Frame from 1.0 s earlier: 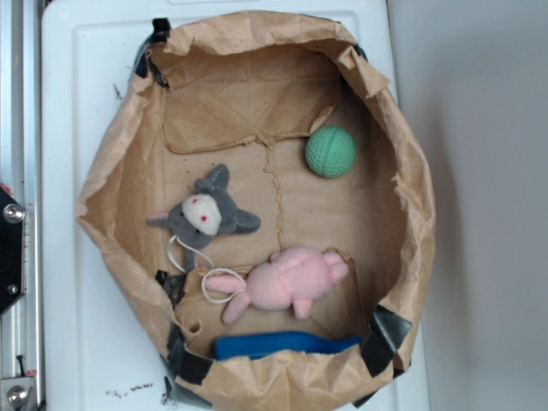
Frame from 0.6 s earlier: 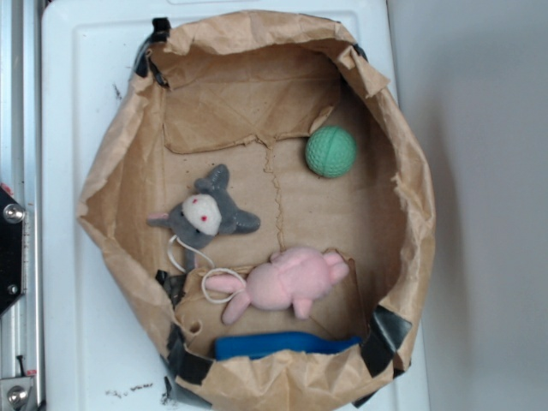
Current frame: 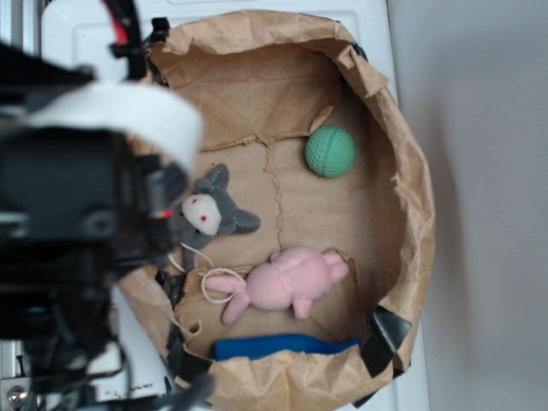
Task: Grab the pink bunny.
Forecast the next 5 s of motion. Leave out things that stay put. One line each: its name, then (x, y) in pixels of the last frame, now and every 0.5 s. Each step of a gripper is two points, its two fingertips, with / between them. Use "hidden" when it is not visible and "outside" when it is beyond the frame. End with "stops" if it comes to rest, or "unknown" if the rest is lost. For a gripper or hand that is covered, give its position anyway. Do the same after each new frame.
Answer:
pink plush bunny: (284, 281) (284, 281) (284, 281) (284, 281) (287, 289) (291, 300) (295, 307) (298, 310) (300, 317) (327, 306) (320, 320)
black robot gripper: (107, 342)/(107, 248) (219, 295)/(216, 203) (232, 280)/(228, 193) (253, 274)/(250, 195) (273, 294)/(270, 218) (291, 319)/(289, 245) (302, 335)/(301, 265) (305, 338)/(304, 274) (313, 336)/(310, 281) (336, 332)/(331, 283) (334, 342)/(332, 295)

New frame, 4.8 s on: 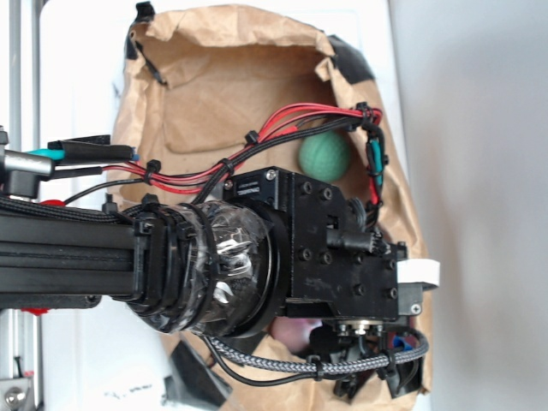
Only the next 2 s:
pink plush bunny: (320, 319) (319, 321) (278, 279) (246, 189) (227, 134)
blue plastic bottle: hidden (278, 360) (265, 354) stops
black robot gripper: (336, 341)/(332, 293) (333, 344)/(331, 297) (296, 308)/(296, 257) (275, 220)/(271, 163) (262, 167)/(255, 107)

